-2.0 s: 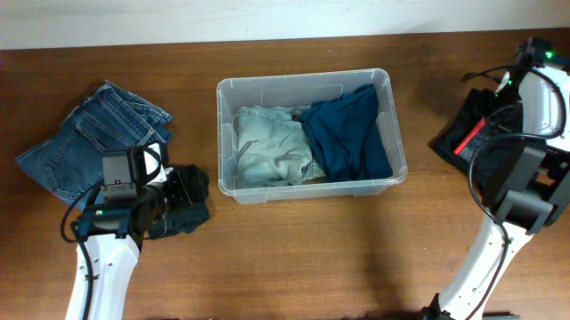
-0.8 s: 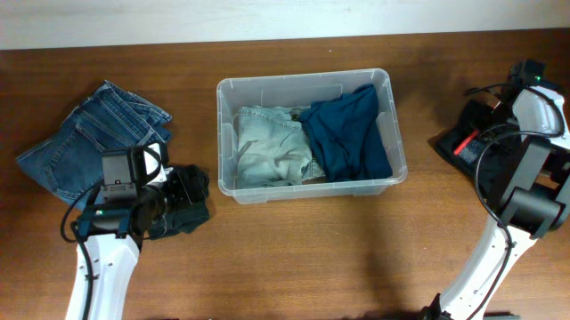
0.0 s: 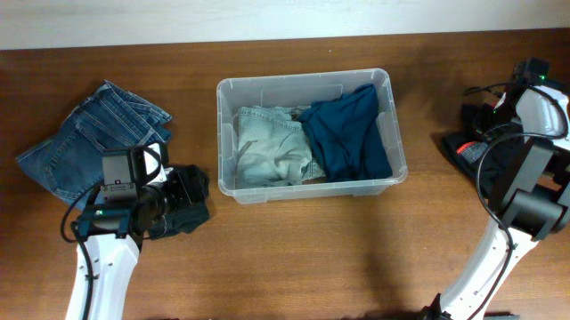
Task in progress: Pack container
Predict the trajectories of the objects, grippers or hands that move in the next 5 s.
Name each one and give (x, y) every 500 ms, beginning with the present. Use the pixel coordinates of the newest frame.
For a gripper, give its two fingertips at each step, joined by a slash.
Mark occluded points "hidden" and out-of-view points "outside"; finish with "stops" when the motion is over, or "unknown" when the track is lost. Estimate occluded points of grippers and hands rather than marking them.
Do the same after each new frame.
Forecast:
black shorts with red-trimmed waistband: (486, 147) (484, 148) (488, 142) (475, 142) stops
right gripper: (477, 121)/(484, 133) (477, 120)/(484, 132) (483, 112)/(489, 124) (479, 108)/(486, 127) (502, 107)/(510, 131) (490, 120)/(499, 144) (498, 134)/(509, 160) (506, 147)/(519, 177) (513, 156)/(528, 187) (502, 142)/(515, 173) (478, 123)/(490, 149)

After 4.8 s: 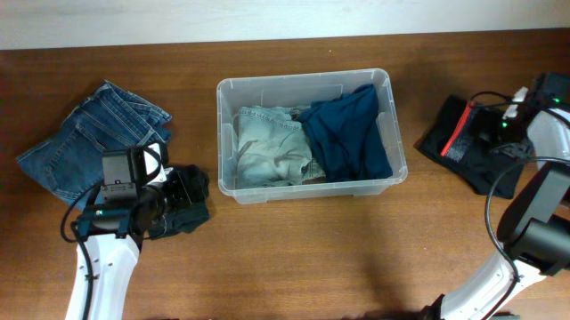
black shorts with red-trimmed waistband: (478, 145) (477, 144) (474, 143) (472, 138) (481, 126) (487, 125) (489, 134) (490, 148) (487, 152) (487, 155) (493, 158)
right gripper: (479, 123)/(492, 149) (477, 124)/(488, 149) (477, 128)/(485, 145) (488, 115)/(493, 126) (498, 91)/(502, 102) (503, 89)/(507, 100) (508, 101)/(512, 112) (515, 124)/(518, 135) (509, 133)/(513, 144) (505, 138)/(509, 148) (502, 135)/(507, 146)

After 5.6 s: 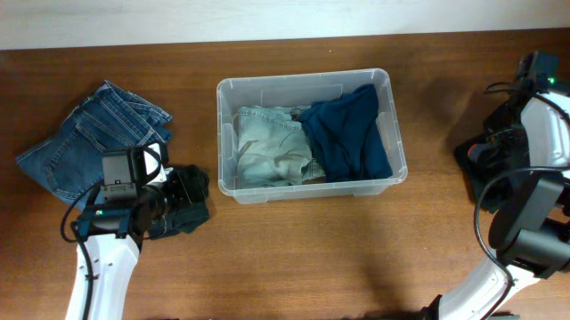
black shorts with red-trimmed waistband: (499, 160) (507, 167) (516, 174) (521, 178) (522, 178) (522, 178) (525, 180) (525, 183) (523, 179) stops
right gripper: (499, 132)/(504, 142) (512, 138)/(517, 148) (525, 144)/(530, 155) (532, 147)/(538, 158) (530, 144)/(537, 157) (529, 142)/(536, 156) outside (531, 160)/(541, 180) (540, 157)/(549, 177) (551, 150)/(560, 173) (540, 154)/(549, 173)

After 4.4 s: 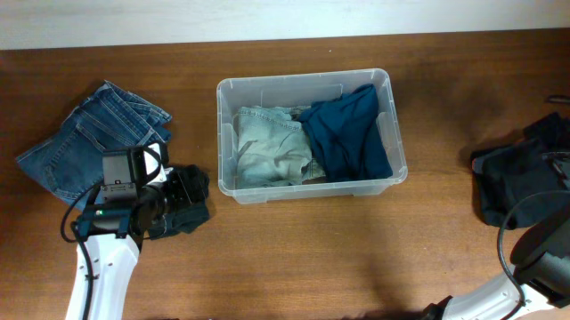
black shorts with red-trimmed waistband: (524, 176) (524, 176) (518, 180) (519, 171) (519, 163) (495, 122) (417, 77) (327, 68) (284, 81) (269, 96) (269, 106)
right gripper: (552, 149)/(561, 172) (545, 153)/(554, 174) (521, 158)/(527, 171) (529, 147)/(535, 159) (537, 136)/(542, 147) (511, 86)/(514, 97) (430, 50)/(431, 63) (334, 49)/(336, 64) (287, 59)/(289, 73) (269, 72)/(272, 84) (268, 81)/(272, 92)

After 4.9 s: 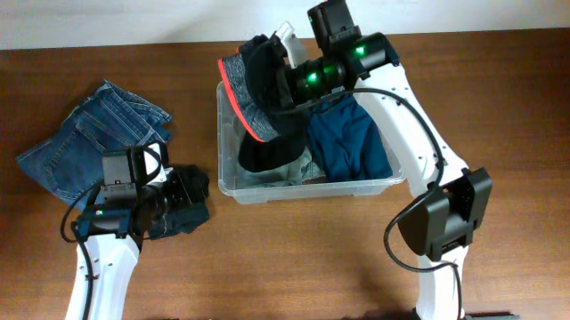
black shorts with red-trimmed waistband: (265, 103) (284, 116) (303, 124) (317, 128) (324, 131) (327, 132) stops
right gripper: (264, 78)/(267, 90) (284, 90)/(289, 101) (305, 100)/(310, 110) (330, 107)/(336, 116) (338, 111)/(345, 119) (343, 111)/(352, 121) (339, 119)/(355, 129) (337, 129)/(358, 136) (339, 112)/(361, 120) (317, 123)/(337, 130) (317, 136)/(335, 144)

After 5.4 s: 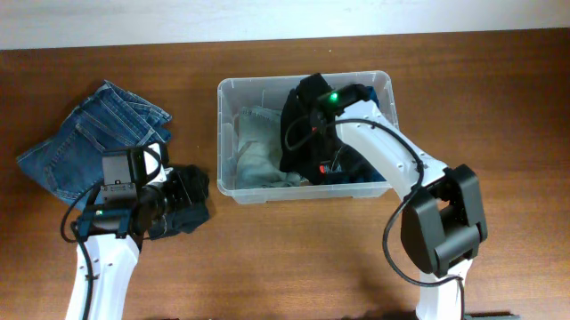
small dark folded garment: (175, 202) (175, 202) (175, 202) (175, 202) (175, 202) (175, 202) (175, 202) (174, 202) (172, 203) (165, 169) (215, 118)
left gripper: (195, 169)/(201, 197) (195, 169)/(201, 197) (195, 169)/(201, 197) (195, 169)/(201, 197) (195, 169)/(201, 197) (194, 160)/(202, 188) (179, 167)/(186, 195) (170, 181)/(174, 204) (171, 189)/(173, 204) (166, 158)/(167, 169) (217, 107)/(219, 117)
right gripper: (316, 148)/(333, 155) (340, 94)/(360, 103) (345, 79)/(358, 93) (349, 63)/(355, 84) (401, 38)/(400, 63) (435, 25)/(431, 52) stops

